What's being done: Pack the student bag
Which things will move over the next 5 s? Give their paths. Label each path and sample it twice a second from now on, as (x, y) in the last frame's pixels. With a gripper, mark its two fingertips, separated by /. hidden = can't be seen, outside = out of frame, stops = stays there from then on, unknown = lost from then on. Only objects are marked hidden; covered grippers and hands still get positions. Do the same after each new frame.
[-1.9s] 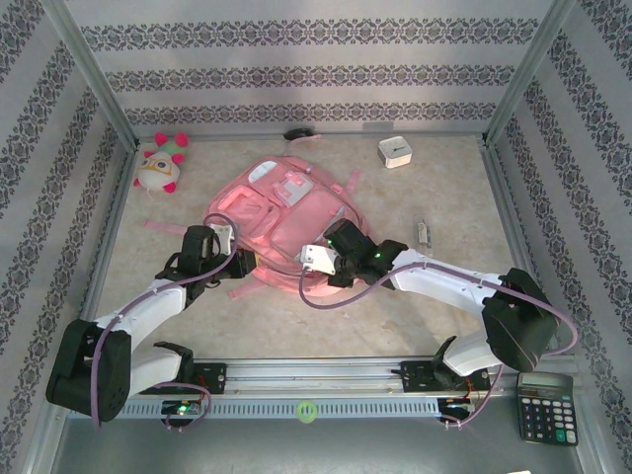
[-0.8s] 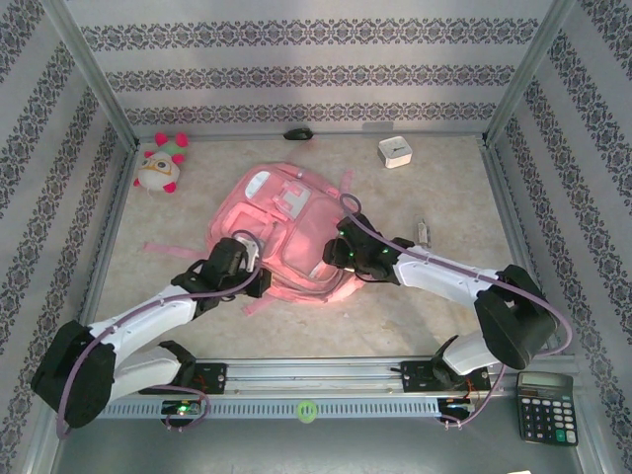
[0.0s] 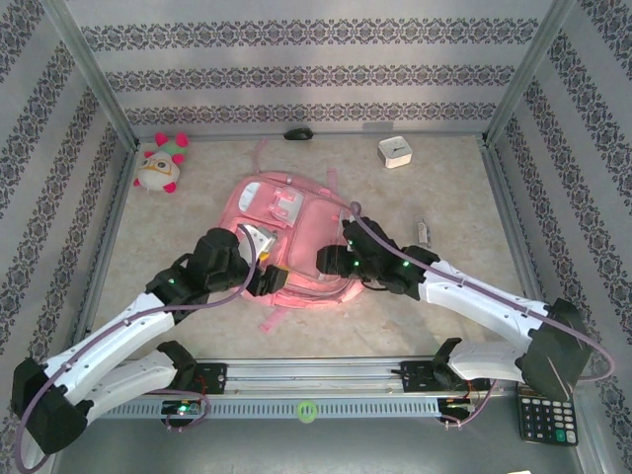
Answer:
robot's left gripper: (270, 256)/(288, 271) (257, 249)/(272, 270) (259, 276)/(276, 281) (298, 282)/(310, 286) (274, 242)/(286, 264) (265, 252)/(263, 282) (270, 261)/(270, 264) (270, 267)/(270, 269) (280, 272)/(281, 274) stops
robot's right gripper: (321, 259)/(340, 261) (330, 278)/(348, 283) (330, 275)/(344, 281) (323, 275)/(334, 280) (323, 266)/(337, 270) (305, 287)/(319, 286) (299, 284)/(312, 284) (292, 285)/(305, 286) (291, 281)/(305, 281) (292, 271)/(302, 271) (307, 267)/(307, 267)

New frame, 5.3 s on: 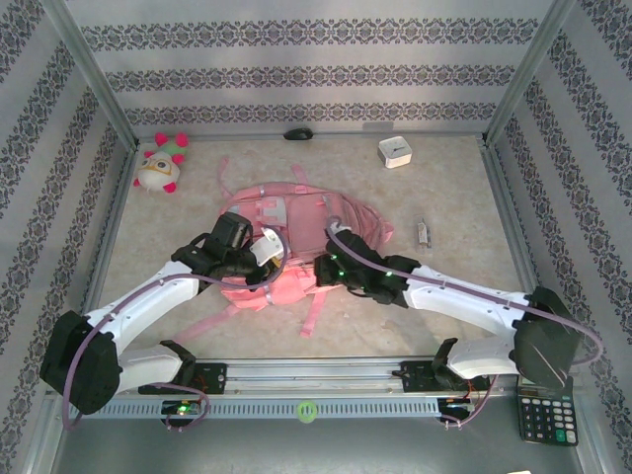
pink backpack: (299, 243) (298, 243) (298, 243) (298, 243) (292, 243) (284, 244) (274, 248) (263, 252) (261, 256) (259, 259) (237, 254)
robot's left gripper: (281, 268)/(282, 269) (277, 269)/(278, 271) (278, 269)/(279, 270) (278, 267)/(279, 269) (265, 263)/(266, 265) (289, 263)/(295, 294) (293, 268)/(293, 268) (265, 271)/(269, 293) (307, 266)/(317, 295) (292, 302)/(292, 303) (242, 289)/(242, 305)
robot's right gripper: (317, 264)/(318, 264) (331, 276)/(342, 274) (290, 274)/(306, 272) (304, 268)/(305, 268) (336, 267)/(336, 267) (317, 285)/(317, 284) (332, 274)/(332, 274) (328, 280)/(328, 280) (326, 283)/(326, 283) (332, 283)/(332, 283) (325, 297)/(326, 297)

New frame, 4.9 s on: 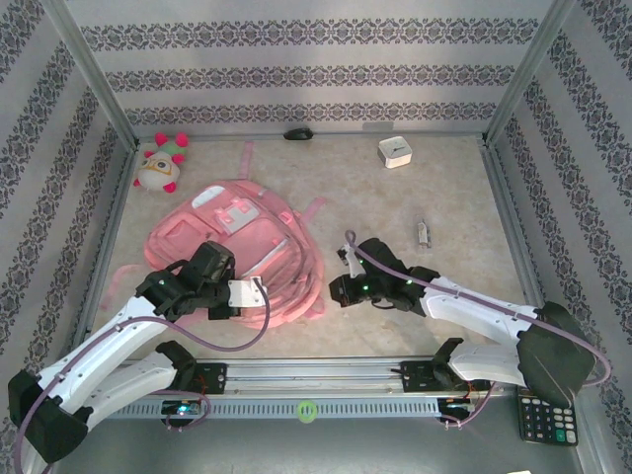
pink backpack: (238, 254) (232, 253) (235, 257) (247, 273) (248, 273) (252, 276) (257, 280) (263, 285) (261, 286) (265, 290) (267, 283)
robot's left gripper: (247, 295)/(247, 298) (263, 258)/(280, 286) (274, 264)/(274, 264) (282, 278)/(282, 278) (283, 279)/(283, 279) (283, 278)/(283, 278) (283, 291)/(283, 291) (284, 302)/(284, 302) (284, 308)/(284, 308) (285, 304)/(285, 304) (308, 286)/(308, 286)
robot's right gripper: (330, 291)/(330, 291) (323, 279)/(332, 278) (325, 278)/(334, 276) (306, 301)/(313, 288) (302, 315)/(308, 301) (303, 303)/(303, 303) (331, 275)/(331, 274) (316, 248)/(316, 248) (346, 219)/(346, 219) (326, 281)/(339, 272) (325, 291)/(333, 290)

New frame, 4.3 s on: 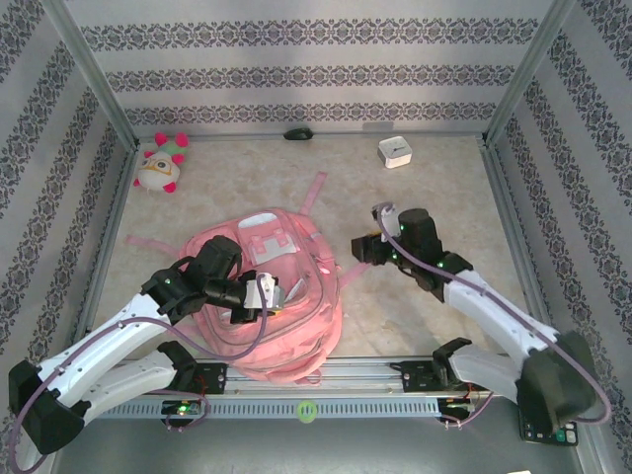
pink backpack: (265, 292) (267, 285) (268, 279) (270, 276) (270, 276) (270, 276) (270, 275) (274, 268) (275, 264) (276, 265) (291, 260)
robot's left gripper: (282, 307)/(282, 307) (303, 294)/(303, 294) (295, 286)/(295, 286) (274, 291)/(274, 291) (274, 292)/(274, 292) (275, 290)/(275, 290) (275, 286)/(275, 286) (286, 275)/(286, 275) (291, 277)/(291, 277) (291, 285)/(291, 285) (296, 279)/(296, 279)
robot's right gripper: (351, 242)/(365, 237) (327, 293)/(337, 290) (310, 295)/(321, 292) (327, 257)/(338, 238) (314, 287)/(310, 266) (311, 288)/(309, 276) (315, 281)/(315, 281) (308, 287)/(309, 287) (310, 279)/(323, 271) (307, 268)/(319, 272) (320, 270)/(321, 270)

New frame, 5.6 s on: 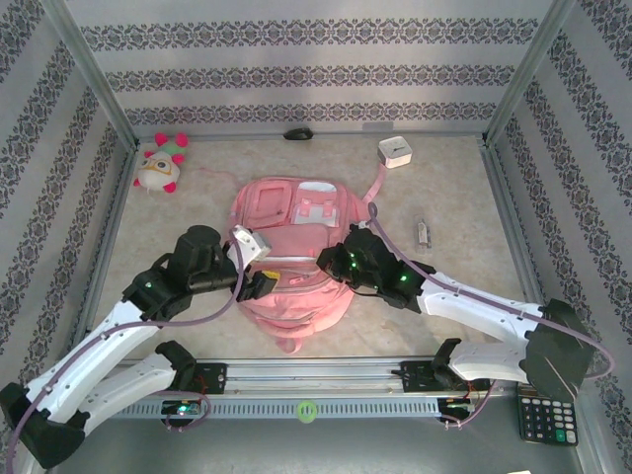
pink backpack: (298, 255) (298, 255) (299, 253) (307, 250) (308, 249) stops
small grey stapler: (424, 234) (424, 234) (424, 234) (424, 234) hidden hidden hidden hidden (430, 237) (427, 228) (341, 252)
robot's left gripper: (267, 258)/(279, 276) (283, 279)/(299, 289) (300, 281)/(300, 281) (252, 269)/(252, 269) (250, 249)/(266, 262) (281, 246)/(288, 271) (288, 229)/(295, 242) (293, 226)/(295, 229) stops
robot's right gripper: (319, 258)/(319, 258) (318, 257)/(318, 258) (319, 258)/(319, 258) (342, 252)/(342, 253) (340, 251)/(340, 252) (332, 247)/(333, 247) (351, 230)/(363, 237) (415, 242)/(436, 248) (418, 242)/(437, 245) (415, 226)/(428, 226) (344, 261)/(347, 246)

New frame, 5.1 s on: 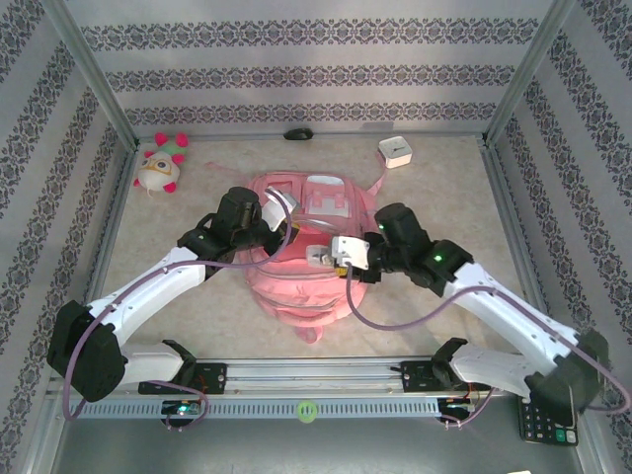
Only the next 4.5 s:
pink backpack: (310, 246) (305, 243) (302, 241) stops
small grey stapler: (324, 257) (318, 246) (317, 239) (319, 240) (320, 241) hidden hidden hidden hidden hidden
robot's left gripper: (296, 225)/(298, 228) (296, 223)/(298, 226) (297, 223)/(300, 225) (295, 220)/(297, 222) (295, 220)/(298, 222) (296, 221)/(298, 223) (288, 214)/(302, 229) (247, 245)/(268, 258) (252, 253)/(260, 281) (260, 266)/(263, 281)
robot's right gripper: (338, 266)/(339, 251) (323, 255)/(325, 234) (329, 246)/(333, 230) (329, 250)/(335, 228) (348, 248)/(362, 239) (333, 243)/(337, 243) (321, 227)/(335, 226) (332, 269)/(348, 247) (356, 265)/(378, 267) (352, 284)/(366, 293)

